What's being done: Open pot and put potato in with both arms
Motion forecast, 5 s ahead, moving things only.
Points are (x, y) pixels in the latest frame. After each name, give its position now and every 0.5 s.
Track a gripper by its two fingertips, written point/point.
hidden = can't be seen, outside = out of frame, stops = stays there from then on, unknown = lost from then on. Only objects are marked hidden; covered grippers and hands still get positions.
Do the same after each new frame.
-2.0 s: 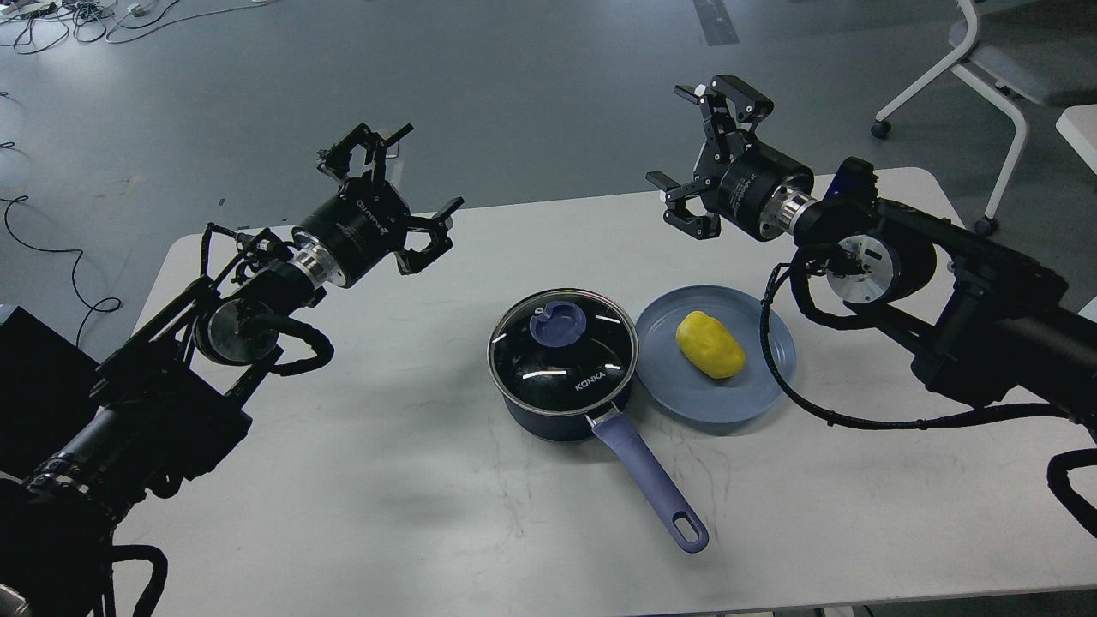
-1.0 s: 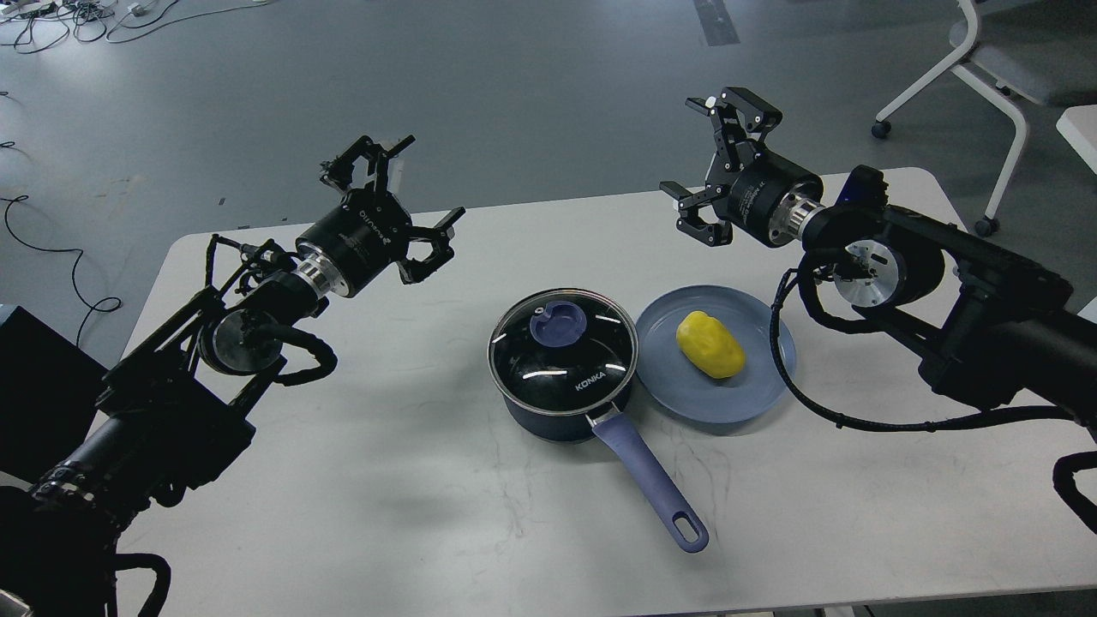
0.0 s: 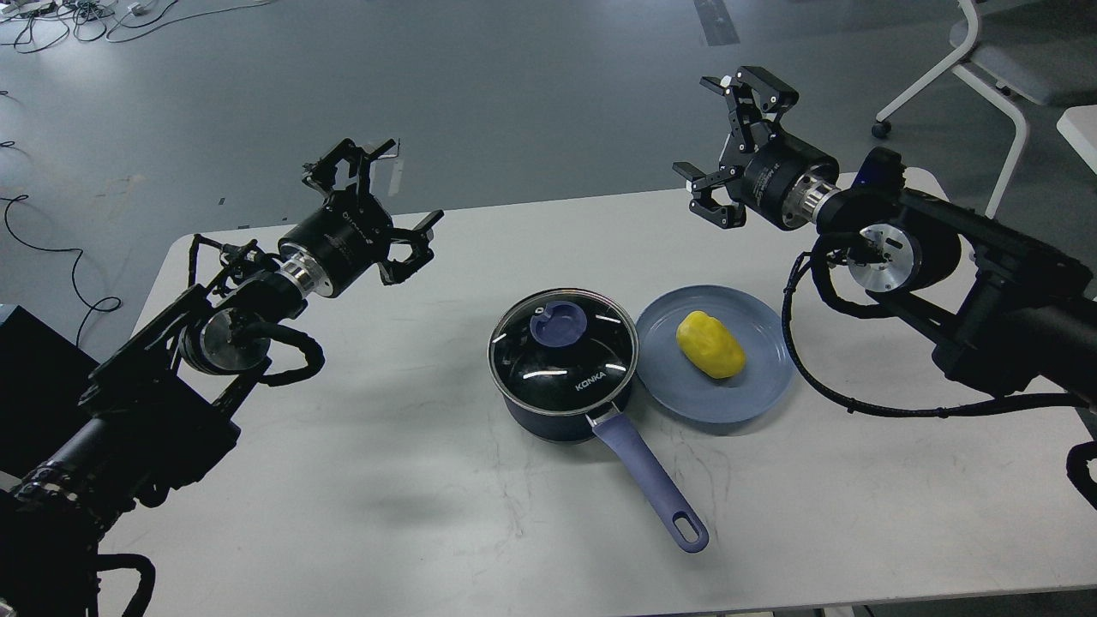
robot's left gripper: (391, 141)/(438, 204) (410, 3)/(394, 50) (593, 203)/(541, 142) (664, 309)/(623, 242) (646, 328)/(607, 265) (636, 323)/(596, 262) (612, 336)/(575, 275) (605, 344)/(567, 285) (602, 355)/(565, 297) (591, 348)/(565, 309) (588, 342)/(568, 313)
robot's right gripper: (701, 80)/(673, 159) (784, 64)/(745, 143) (842, 80)/(797, 155) (866, 87)/(820, 160) (879, 84)/(833, 157) (879, 82)/(833, 156) (878, 84)/(833, 158) (879, 87)/(834, 161) (880, 93)/(835, 166) (886, 96)/(842, 169) (892, 99)/(848, 171)

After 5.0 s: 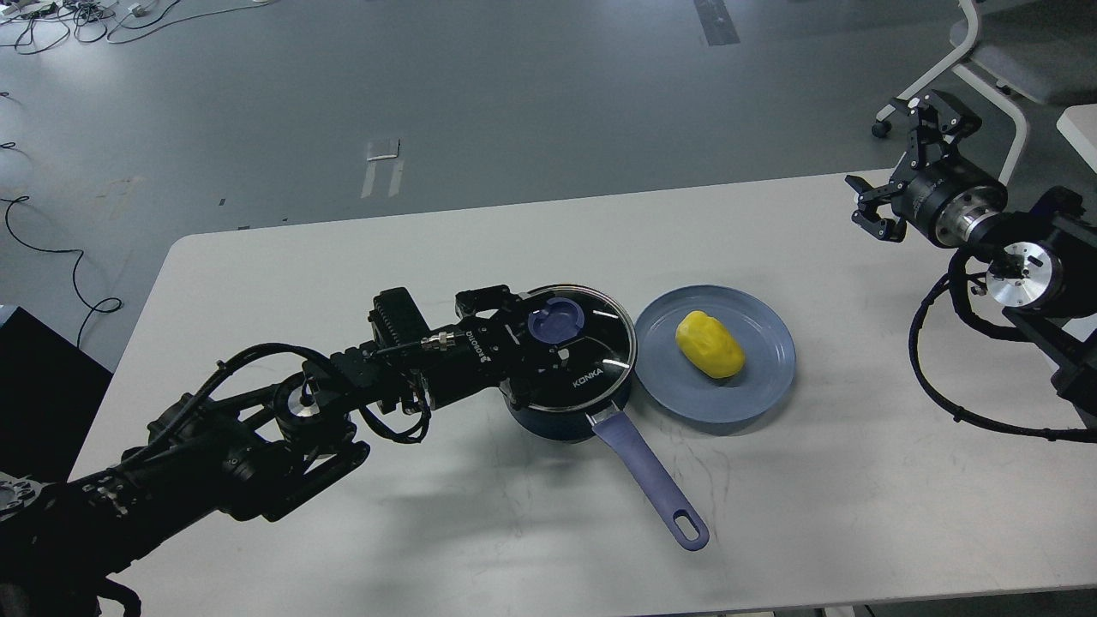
glass pot lid with blue knob: (560, 348) (583, 322) (464, 281) (334, 374) (342, 375) (351, 375) stops
yellow potato: (710, 344) (710, 344) (710, 344) (710, 344) (710, 344) (710, 344) (710, 344) (710, 344) (713, 339) (679, 280) (584, 276)
robot's left gripper: (588, 342)/(568, 313) (603, 317)/(586, 288) (482, 269)/(465, 247) (351, 353)/(329, 341) (374, 369)/(321, 346) (395, 302)/(345, 295) (360, 73)/(374, 134) (354, 73)/(390, 148) (349, 81)/(386, 153) (350, 87)/(387, 158) (360, 85)/(400, 157)
robot's right gripper: (893, 99)/(849, 171) (892, 94)/(848, 167) (889, 91)/(845, 164) (867, 103)/(829, 175) (864, 105)/(829, 178) (822, 84)/(797, 160) (735, 234)/(771, 250) (702, 341)/(739, 326) (704, 359)/(717, 349) (684, 309)/(694, 301) (573, 306)/(595, 281)

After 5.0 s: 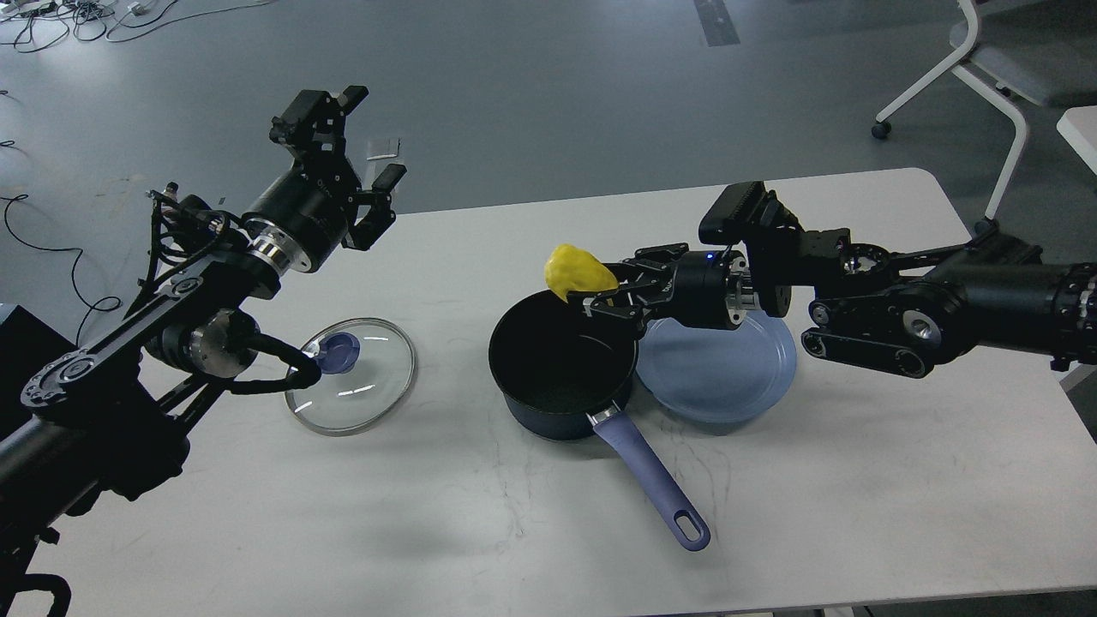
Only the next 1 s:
yellow potato: (581, 276) (538, 336) (547, 389)
robot's left gripper: (360, 86)/(399, 158) (351, 95)/(393, 166) (324, 119)/(379, 184)
robot's right gripper: (570, 310)/(597, 281) (529, 277)/(572, 255) (662, 12)/(645, 100)

